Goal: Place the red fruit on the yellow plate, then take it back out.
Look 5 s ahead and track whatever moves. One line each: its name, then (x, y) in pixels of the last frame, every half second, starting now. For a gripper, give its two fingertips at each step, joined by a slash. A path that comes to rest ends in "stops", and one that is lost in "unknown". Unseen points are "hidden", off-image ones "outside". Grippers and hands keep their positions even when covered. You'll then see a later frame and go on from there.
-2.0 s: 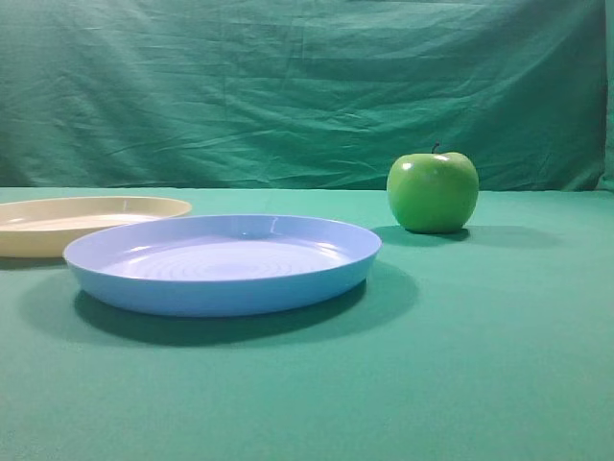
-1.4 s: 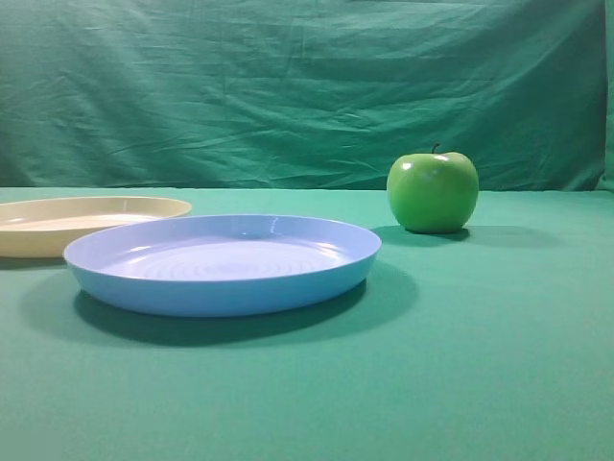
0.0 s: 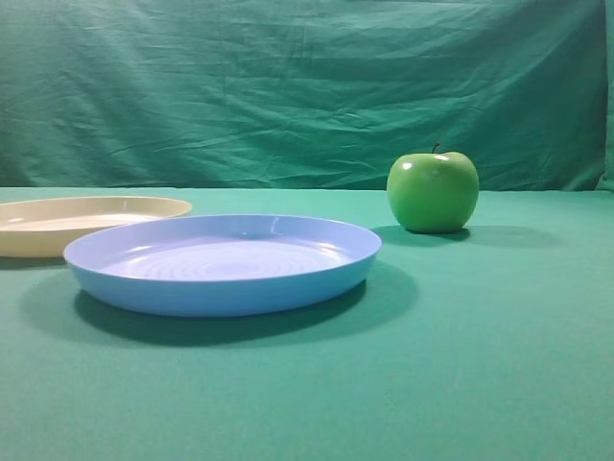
red peach-like fruit: hidden hidden hidden hidden hidden hidden hidden (592, 138) (438, 18) (188, 35) (102, 144)
black robot gripper: outside outside outside outside outside outside outside (588, 153)/(609, 139) (423, 22)/(456, 15) (170, 42)/(223, 35) (82, 157)/(138, 146)

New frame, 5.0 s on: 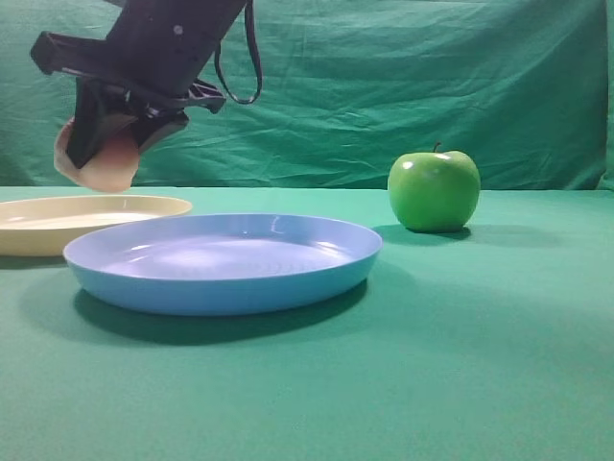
red peach-like fruit: (97, 154) (91, 175) (85, 197) (83, 202) stops

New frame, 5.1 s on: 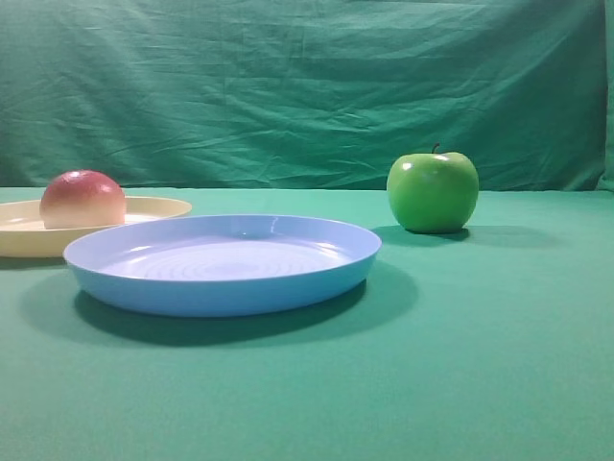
red peach-like fruit: (83, 202) (83, 202) (83, 202) (83, 202) (83, 202) (83, 202) (83, 202) (83, 202) (83, 202) (83, 202) (94, 188)
black robot gripper: outside outside outside outside outside outside outside (119, 92)/(144, 94) (77, 130)/(143, 126) (34, 184)/(139, 173) (51, 195)/(138, 182)

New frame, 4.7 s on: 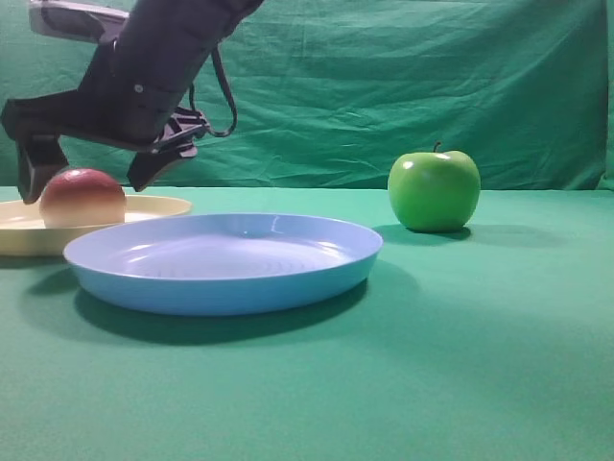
red peach-like fruit: (83, 202) (101, 177) (179, 40) hidden (601, 44) (601, 156) (599, 236) (602, 248) stops
black robot gripper: (28, 202)/(136, 189) (70, 190)/(139, 177) (158, 52)/(209, 43) outside (593, 53)/(612, 40) (588, 184)/(612, 168) (551, 273)/(604, 252) (528, 71)/(539, 65) outside outside outside

